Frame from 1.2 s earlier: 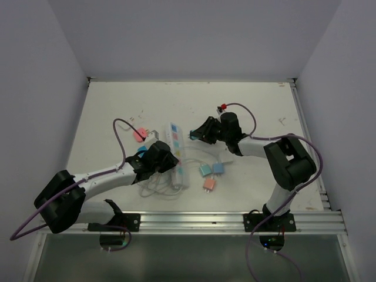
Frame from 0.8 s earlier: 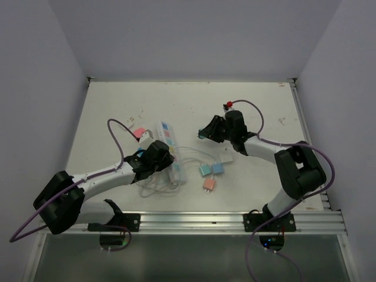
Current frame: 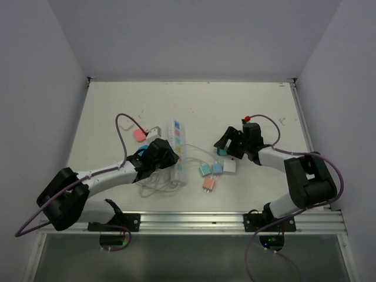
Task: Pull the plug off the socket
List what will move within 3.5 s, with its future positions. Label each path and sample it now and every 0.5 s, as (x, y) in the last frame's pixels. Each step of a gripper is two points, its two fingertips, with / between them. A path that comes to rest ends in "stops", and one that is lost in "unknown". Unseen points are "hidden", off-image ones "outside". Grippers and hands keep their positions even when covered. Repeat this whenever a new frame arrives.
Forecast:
teal plug adapter: (222, 151) (226, 150) (231, 149) stops
white power strip: (178, 152) (193, 148) (207, 143) stops
robot's left gripper: (172, 159)/(177, 157) (193, 149)/(199, 148) (196, 149)/(208, 147) (175, 137)/(194, 135) (124, 115)/(148, 111) (56, 134)/(80, 125) (46, 145)/(70, 134) (53, 145)/(77, 134)
robot's right gripper: (215, 145)/(226, 151) (227, 132)/(243, 137) (234, 138)/(252, 142) (245, 131)/(266, 135) (275, 121)/(300, 127) (295, 137)/(324, 142) (297, 140)/(325, 144) (293, 140)/(322, 143)

